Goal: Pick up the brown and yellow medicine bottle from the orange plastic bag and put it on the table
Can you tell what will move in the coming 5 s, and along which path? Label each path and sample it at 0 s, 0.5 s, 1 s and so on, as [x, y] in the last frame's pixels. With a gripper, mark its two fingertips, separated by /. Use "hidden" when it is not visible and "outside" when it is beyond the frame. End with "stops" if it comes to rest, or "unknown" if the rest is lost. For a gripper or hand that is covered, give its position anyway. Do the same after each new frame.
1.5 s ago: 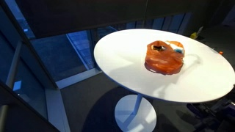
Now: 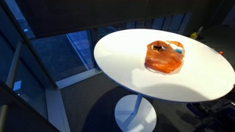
gripper: outside outside [211, 9]/[202, 10] [209, 7]/[200, 8] [208, 8]/[199, 10] [191, 14]/[180, 16] [174, 27]/[162, 29] [168, 34]/[156, 36] [166, 39]/[154, 41] [166, 40]/[154, 43] [162, 44]/[157, 46]

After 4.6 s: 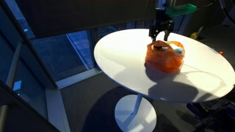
brown and yellow medicine bottle: [157, 49] [157, 48] [157, 43] [160, 32] [165, 22] [174, 22] [180, 33] [178, 40] [177, 43] stops
gripper: [165, 40]/[154, 43] [162, 44]/[157, 46] [162, 38]/[156, 40] [165, 24]/[159, 25] [172, 15]/[165, 15] [182, 15]/[175, 16] [187, 26]/[181, 26] [186, 35]/[179, 35] [183, 36]/[175, 37] [183, 29]/[170, 30] [183, 20]/[170, 23]

